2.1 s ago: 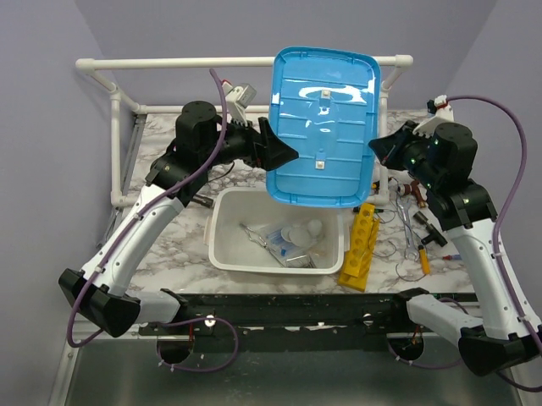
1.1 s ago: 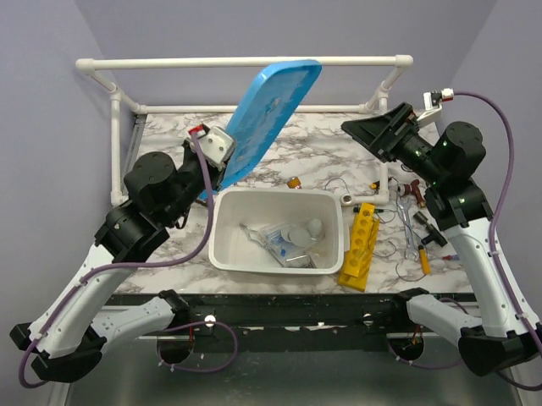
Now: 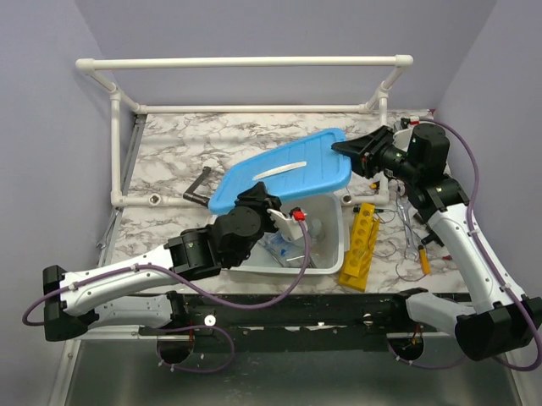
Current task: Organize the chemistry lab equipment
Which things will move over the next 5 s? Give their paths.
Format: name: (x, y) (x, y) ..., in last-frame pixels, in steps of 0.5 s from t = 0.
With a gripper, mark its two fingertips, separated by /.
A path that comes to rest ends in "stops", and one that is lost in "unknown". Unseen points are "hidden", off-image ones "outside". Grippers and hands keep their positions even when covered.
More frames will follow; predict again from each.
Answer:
blue plastic lid: (280, 172) (277, 188) (273, 205) (272, 216) (274, 221) (275, 224) (276, 226) stops
robot's left gripper: (262, 184)/(264, 189) (249, 201)/(264, 235) (244, 226)/(257, 263) (211, 205)/(241, 217) (201, 208)/(232, 216) (202, 220)/(231, 227) (208, 223)/(234, 231) (211, 225)/(235, 232) stops
robot's right gripper: (332, 148)/(333, 154) (331, 171)/(331, 175) (320, 187)/(321, 190) (326, 199)/(327, 202) (329, 210)/(330, 213) (330, 213)/(333, 217) (333, 214)/(351, 228) (333, 218)/(353, 231) (328, 220)/(347, 232) (327, 220)/(348, 232) (324, 223)/(340, 234)

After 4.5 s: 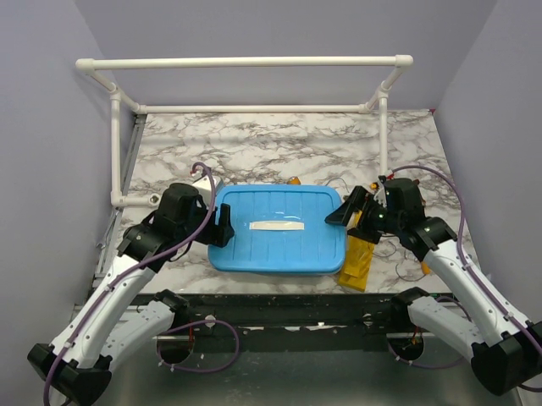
robot's left gripper: (213, 225)/(234, 232) (214, 223)/(234, 231) (212, 222)/(232, 229) (212, 222)/(232, 229) (213, 222)/(233, 229) (213, 221)/(236, 229) (210, 217)/(239, 225) (192, 224)/(220, 221) (207, 236)/(227, 228) (221, 237)/(234, 231) (219, 232)/(227, 229)
robot's right gripper: (327, 220)/(348, 232) (324, 223)/(340, 234) (331, 223)/(339, 227) (333, 222)/(342, 227) (335, 222)/(344, 226) stops

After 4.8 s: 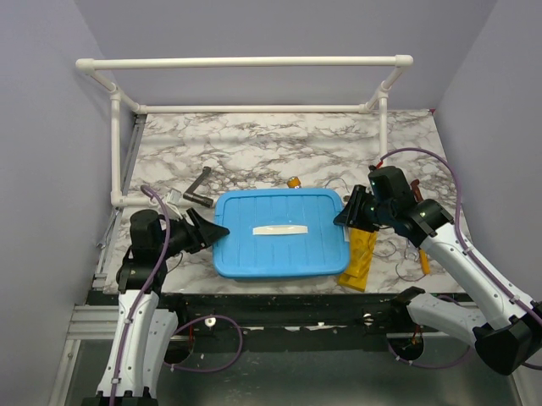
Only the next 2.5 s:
robot's left gripper: (219, 233)/(228, 230) (217, 232)/(226, 229) (217, 231)/(226, 230) (205, 227)/(231, 226) (188, 211)/(217, 210) (153, 187)/(186, 181)
robot's right gripper: (338, 220)/(346, 223) (338, 220)/(346, 223) (338, 220)/(346, 222) (333, 216)/(352, 221) (327, 190)/(355, 195) (367, 146)/(392, 160)

